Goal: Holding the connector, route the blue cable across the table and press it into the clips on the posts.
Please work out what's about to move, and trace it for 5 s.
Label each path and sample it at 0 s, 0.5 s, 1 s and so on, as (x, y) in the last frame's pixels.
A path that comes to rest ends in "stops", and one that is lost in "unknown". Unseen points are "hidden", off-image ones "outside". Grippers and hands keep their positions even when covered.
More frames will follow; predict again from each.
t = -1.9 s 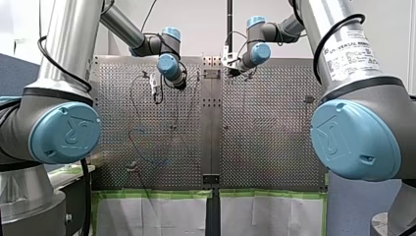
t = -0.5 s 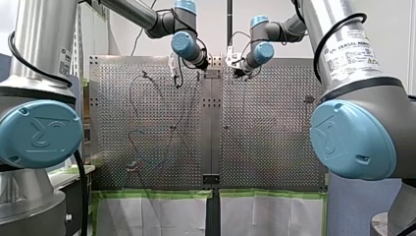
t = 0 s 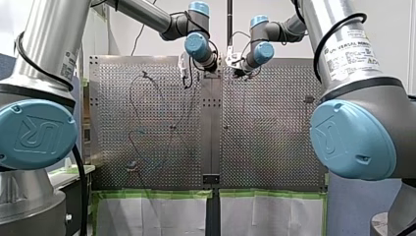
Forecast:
robot's left gripper: (214, 64) (215, 69) (211, 72) (214, 74) (215, 73) (212, 73) (212, 79) (213, 88) (213, 98) (214, 115) (213, 133)
robot's right gripper: (236, 73) (236, 73) (235, 73) (235, 73) (235, 73) (235, 73) (234, 74) (236, 86) (238, 98) (241, 109) (243, 127)

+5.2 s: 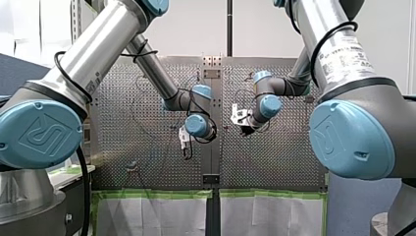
robot's left gripper: (213, 132) (217, 131) (218, 127) (217, 131) (214, 126) (213, 129) (217, 128) (221, 121) (239, 116) (242, 123) (244, 116)
robot's right gripper: (244, 131) (245, 128) (247, 129) (250, 127) (254, 126) (254, 124) (259, 114) stops

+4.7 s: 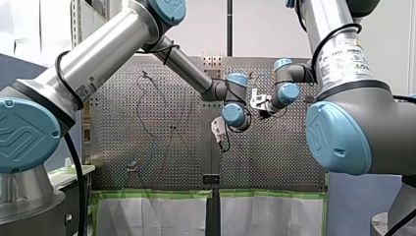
blue cable with connector: (178, 116) (178, 116) (178, 116) (178, 116) (179, 116) (179, 116) (180, 114) (183, 111) (184, 109) stops
robot's left gripper: (244, 123) (244, 118) (244, 123) (246, 121) (247, 129) (245, 129) (242, 118) (242, 99) (243, 89) (242, 84) (239, 81)
robot's right gripper: (261, 114) (261, 114) (261, 114) (260, 114) (260, 114) (261, 114) (261, 103) (262, 86) (264, 75) (264, 74) (264, 70)

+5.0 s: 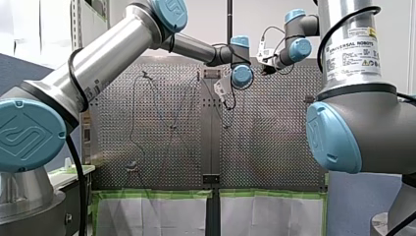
robot's left gripper: (239, 81) (240, 80) (240, 87) (241, 90) (242, 90) (246, 82) (241, 70) (238, 57) (231, 43) (224, 30) (217, 24)

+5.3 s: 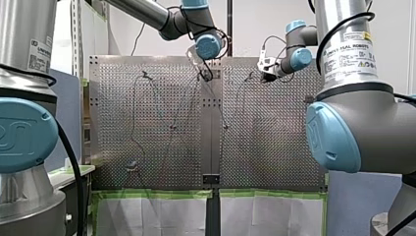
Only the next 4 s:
robot's left gripper: (219, 38) (216, 50) (209, 68) (208, 85) (201, 102) (194, 115) stops

